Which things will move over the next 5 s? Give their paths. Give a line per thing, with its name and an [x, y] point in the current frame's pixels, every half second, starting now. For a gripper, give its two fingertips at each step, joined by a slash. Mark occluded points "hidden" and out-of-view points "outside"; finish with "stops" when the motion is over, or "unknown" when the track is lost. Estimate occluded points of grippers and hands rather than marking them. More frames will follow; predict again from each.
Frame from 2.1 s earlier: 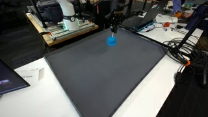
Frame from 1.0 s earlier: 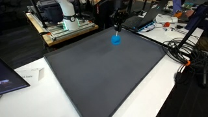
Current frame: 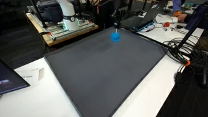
blue clay lump: [115, 37] [113, 37] [111, 37] [111, 38] [117, 35] [116, 36] [115, 36] [114, 39] [114, 41] [117, 41] [118, 41]
thin pale stick: [116, 31] [114, 31] [112, 31] [112, 32] [117, 29] [116, 30] [115, 31] [114, 33] [114, 35] [117, 35] [118, 35]
gripper: [117, 28]/[118, 28] [114, 27]/[116, 26] [113, 28]/[114, 27] [113, 28]/[114, 28] [117, 26]/[118, 26] [117, 26]/[118, 25] [114, 28]/[115, 28] [113, 31]/[115, 30] [113, 31]/[115, 30] [117, 31]/[118, 30] [117, 32]/[119, 31]

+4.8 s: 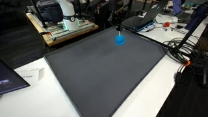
blue clay lump: [120, 40] [114, 42] [110, 50] [108, 55] stops
thin pale stick: [120, 34] [114, 36] [111, 35] [109, 33] [111, 31] [114, 28] [119, 35] [122, 41] [122, 46] [121, 49] [120, 50]
gripper: [118, 31]/[120, 30] [114, 33]/[115, 32] [108, 32]/[110, 32] [110, 29]/[112, 29] [111, 27]/[112, 27] [115, 22]/[117, 22] [120, 31]/[121, 31] [124, 37]/[126, 37] [124, 44]/[125, 44] [124, 46]/[126, 46] [124, 46]/[125, 46]

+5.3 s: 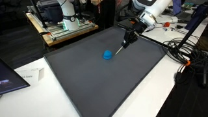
thin pale stick: [120, 50] [119, 51] [119, 50] [119, 47] [119, 44] [114, 43] [109, 43] [107, 48] [106, 51] [105, 54] [104, 57]
gripper: [123, 46]/[124, 47] [122, 47]/[123, 48] [123, 47]/[124, 47] [122, 43]/[124, 43] [120, 41]/[121, 41] [114, 41]/[115, 40] [107, 41]/[109, 40] [103, 45]/[105, 44] [101, 50]/[103, 49] [100, 52]/[102, 51] [100, 55]/[101, 54]

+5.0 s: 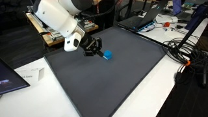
thin pale stick: [104, 57] [105, 53] [105, 49] [105, 46] [107, 42] [107, 39] [107, 35] [107, 35] [107, 40] [108, 45] [108, 48]
gripper: [100, 55]/[101, 54] [98, 55]/[99, 54] [98, 48]/[99, 47] [103, 42]/[104, 41] [104, 38]/[106, 38] [103, 36]/[104, 35] [106, 28]/[107, 28] [107, 31]/[108, 31] [107, 37]/[109, 37] [107, 42]/[109, 42] [107, 45]/[109, 45]

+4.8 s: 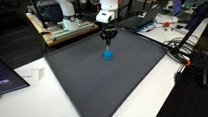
thin pale stick: [108, 47] [108, 49] [108, 46] [109, 42] [110, 37] [112, 34] [114, 34] [116, 37] [118, 40] [119, 44] [120, 46]
gripper: [107, 44]/[109, 44] [108, 45]/[109, 45] [108, 42]/[110, 42] [108, 36]/[110, 36] [109, 33]/[111, 33] [113, 29]/[115, 29] [117, 30]/[118, 30] [119, 33]/[120, 34] [122, 37]/[122, 38] [122, 42]/[122, 43] [124, 43]/[125, 43]

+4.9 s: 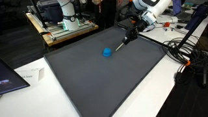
thin pale stick: [120, 46] [119, 47] [118, 46] [116, 46] [114, 47] [110, 49] [107, 52] [103, 52] [101, 48] [99, 44] [100, 41]
gripper: [124, 43]/[125, 43] [122, 44]/[123, 44] [120, 44]/[121, 44] [118, 44]/[119, 44] [115, 45]/[116, 45] [110, 48]/[112, 47] [105, 51]/[107, 51] [99, 52]/[101, 51] [96, 46]/[97, 45] [95, 44]/[96, 42] [96, 40]/[97, 38]

